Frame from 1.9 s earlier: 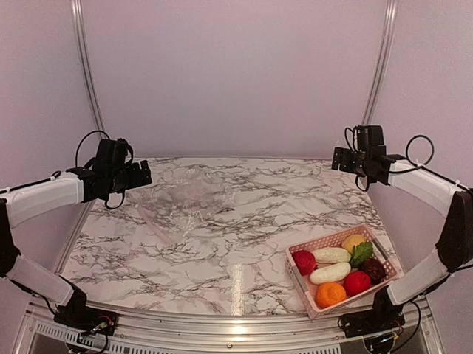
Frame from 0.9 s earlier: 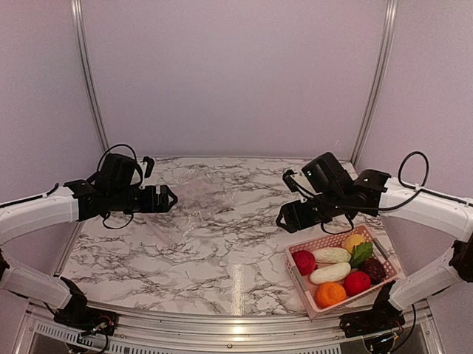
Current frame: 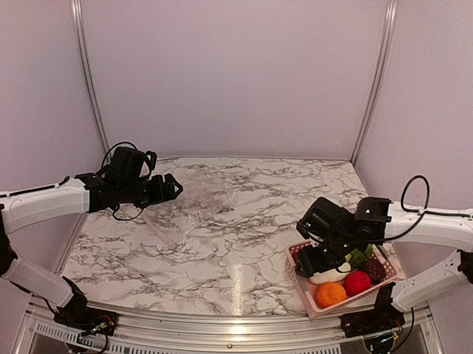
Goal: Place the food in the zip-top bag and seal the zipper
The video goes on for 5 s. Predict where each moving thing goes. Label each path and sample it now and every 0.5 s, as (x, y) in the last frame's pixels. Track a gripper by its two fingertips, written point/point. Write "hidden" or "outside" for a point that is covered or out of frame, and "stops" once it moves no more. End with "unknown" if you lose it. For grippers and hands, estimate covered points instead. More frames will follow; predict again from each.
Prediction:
pink plastic basket: (342, 269) (343, 269) (329, 262) (313, 250) (308, 242) (304, 236) (304, 236) (302, 235) (307, 222) (302, 217) (301, 217)
red apple: (357, 283) (357, 283) (345, 266) (332, 246) (327, 239) (324, 235) (324, 235) (322, 234) (318, 215) (313, 211) (312, 210)
white radish with large green leaves: (339, 268) (339, 268) (326, 257) (311, 245) (306, 239) (302, 235) (302, 235) (302, 233) (302, 222) (296, 217) (296, 216)
white radish with small stem: (332, 255) (332, 255) (315, 247) (297, 237) (291, 232) (287, 229) (287, 229) (287, 228) (286, 220) (282, 216) (281, 215)
orange: (330, 295) (330, 295) (325, 283) (320, 268) (318, 262) (317, 257) (317, 257) (316, 256) (325, 237) (321, 231) (321, 231)
yellow lemon: (354, 244) (354, 244) hidden hidden hidden (293, 211) (293, 211) (293, 208) hidden (276, 198) (274, 197)
dark purple fruit: (372, 270) (372, 270) (356, 252) (336, 231) (328, 223) (322, 218) (322, 218) (322, 216) (310, 199) (302, 195) (301, 195)
wrinkled red fruit: (304, 263) (305, 263) hidden hidden hidden (277, 249) (277, 249) (276, 249) (291, 240) (289, 236) (288, 236)
robot's left gripper: (161, 196)/(182, 189) (157, 199)/(178, 192) (150, 195)/(171, 189) (153, 200)/(173, 194) (161, 203)/(180, 198) (158, 199)/(177, 194) (151, 198)/(170, 192) (144, 201)/(163, 194) (144, 204)/(163, 197) (137, 198)/(162, 189) (137, 219)/(151, 207)
robot's right gripper: (296, 271)/(314, 266) (288, 271)/(302, 266) (280, 268)/(285, 265) (277, 261)/(278, 259) (278, 264)/(287, 247) (274, 206)/(298, 201) (270, 201)/(289, 203) (273, 210)/(280, 211) (273, 206)/(273, 206) (256, 195)/(270, 194) (226, 190)/(239, 187)

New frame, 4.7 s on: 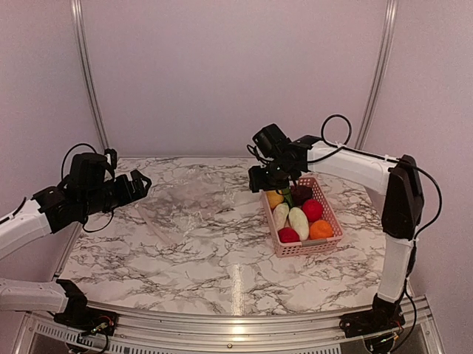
clear zip-top bag: (185, 204) (185, 204) (186, 203) (186, 203) (180, 173) (168, 188) (183, 209) (183, 209) (184, 207) stops
robot's left gripper: (126, 194)/(150, 182) (142, 226)/(153, 213) (147, 233)/(156, 219) (158, 225)/(161, 218) (152, 166)/(152, 166) (189, 186)/(189, 186) (192, 191)/(207, 205) (179, 226)/(187, 243) (179, 218)/(185, 231) (178, 219)/(185, 232) (175, 222)/(182, 235)
robot's right gripper: (251, 187)/(267, 186) (218, 198)/(230, 195) (217, 208)/(229, 204) (222, 209)/(233, 206) (223, 207)/(234, 204) (240, 179)/(250, 179) (251, 200)/(262, 200) (253, 202)/(263, 202) stops

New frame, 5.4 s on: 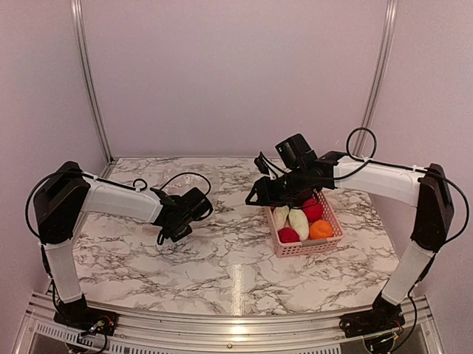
clear zip-top bag: (184, 201) (199, 179) (207, 184) (201, 183) (197, 182) (191, 184) (192, 191) (193, 190) (191, 188) (187, 187) (189, 191)
robot's left gripper: (173, 220)/(174, 222) (194, 199)/(194, 199) (213, 183)/(214, 183) (213, 175)/(214, 176) (212, 170)/(212, 170) (208, 170)/(209, 170) (198, 180)/(216, 180) (201, 172)/(203, 172) (197, 170)/(197, 170) (192, 171)/(192, 171) (196, 182)/(196, 182)
robot's right gripper: (247, 202)/(257, 202) (241, 188)/(252, 188) (222, 166)/(235, 166) (228, 154)/(242, 155) (234, 167)/(248, 170) (225, 171)/(227, 172) (223, 171)/(223, 171) (225, 174)/(225, 174) (237, 185)/(240, 186) (249, 149)/(259, 153) (294, 181)/(304, 183)

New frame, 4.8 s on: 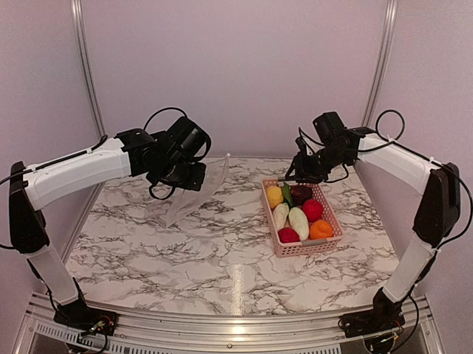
clear zip-top bag: (189, 191) (190, 192) (190, 192) (191, 192) (192, 192) (195, 193) (200, 194) (201, 192) (205, 188) (208, 185) (204, 183)
red apple: (312, 210) (312, 210) (312, 209) (311, 208) (312, 210) (307, 198) (287, 162) (252, 143) (234, 149) (235, 155) (230, 162)
robot's left gripper: (194, 179)/(194, 179) (197, 184)/(197, 184) (198, 184)/(198, 184) (199, 185)/(199, 185) (200, 185)/(200, 185) (204, 185)/(204, 185) (208, 186)/(208, 186) (212, 182)/(212, 182) (218, 174)/(218, 174) (219, 159)/(219, 159) (217, 155)/(217, 155)
robot's right gripper: (285, 177)/(295, 180) (300, 195)/(312, 196) (299, 201)/(316, 199) (302, 204)/(320, 201) (302, 206)/(319, 204) (305, 202)/(320, 200) (276, 154)/(291, 154) (245, 131)/(257, 137) (229, 137)/(240, 144) (231, 145)/(243, 152) (221, 144)/(243, 152)

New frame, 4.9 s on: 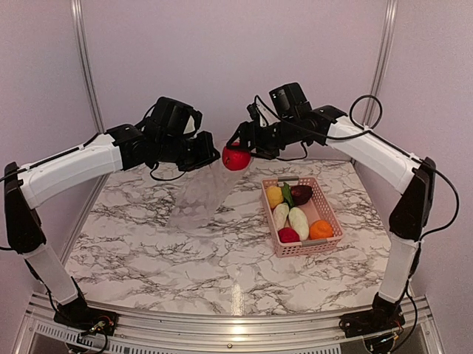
clear zip-top bag: (207, 186) (194, 175) (175, 163) (173, 170) (180, 180) (181, 181) (180, 182) (181, 183) (186, 181) (195, 179) (201, 181)
red apple: (236, 156) (209, 180) (175, 190) (163, 197) (169, 206) (168, 205) (168, 205) (169, 205) (171, 205) (178, 205) (186, 207)
white radish with large green leaves: (296, 216) (296, 216) (296, 216) (296, 216) (296, 216) (296, 216) (296, 216) (298, 199) (288, 152) (259, 107) (232, 107)
robot's left gripper: (218, 156)/(218, 156) (210, 155)/(210, 155) (155, 122)/(155, 122) (180, 154)/(180, 154) (186, 157)/(186, 157) (187, 161)/(187, 161) (185, 163)/(185, 163) (186, 164)/(186, 164) (196, 163)/(196, 163) (208, 156)/(208, 156) (212, 151)/(212, 151)
robot's right gripper: (228, 146)/(245, 153) (227, 127)/(247, 137) (277, 118)/(299, 128) (275, 150)/(299, 155) (291, 188)/(310, 191) (295, 205)/(312, 206) (292, 213)/(308, 213) (293, 211)/(304, 211) (286, 134)/(296, 136) (253, 103)/(262, 107) (219, 101)/(229, 103)

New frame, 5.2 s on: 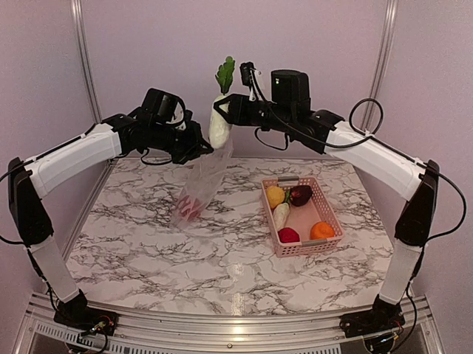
clear zip-top bag: (202, 181) (205, 184) (209, 182) (209, 169) (191, 159) (190, 177) (196, 181) (199, 183) (200, 184) (207, 180) (210, 177)
red apple: (188, 208) (194, 209) (200, 210) (200, 200) (182, 190) (181, 198) (182, 202) (185, 204) (186, 204) (192, 200) (198, 199)
white radish with large green leaves: (222, 108) (220, 123) (217, 170) (213, 183) (186, 185) (180, 202) (183, 206) (186, 208) (188, 208) (197, 204) (205, 204)
robot's left gripper: (212, 150)/(212, 150) (212, 147)/(212, 147) (212, 148)/(212, 148) (209, 146)/(209, 146) (177, 119)/(177, 119) (181, 145)/(181, 145) (196, 158)/(196, 158) (201, 161)/(201, 161) (202, 161)/(202, 161) (207, 157)/(207, 157) (206, 148)/(206, 148)
robot's right gripper: (215, 106)/(226, 107) (214, 127)/(226, 126) (211, 118)/(235, 118) (228, 105)/(253, 108) (265, 113)/(286, 118) (275, 142)/(296, 144) (284, 178)/(301, 182) (289, 192)/(305, 195) (288, 210)/(307, 212) (282, 222)/(301, 225) (278, 226)/(297, 228)

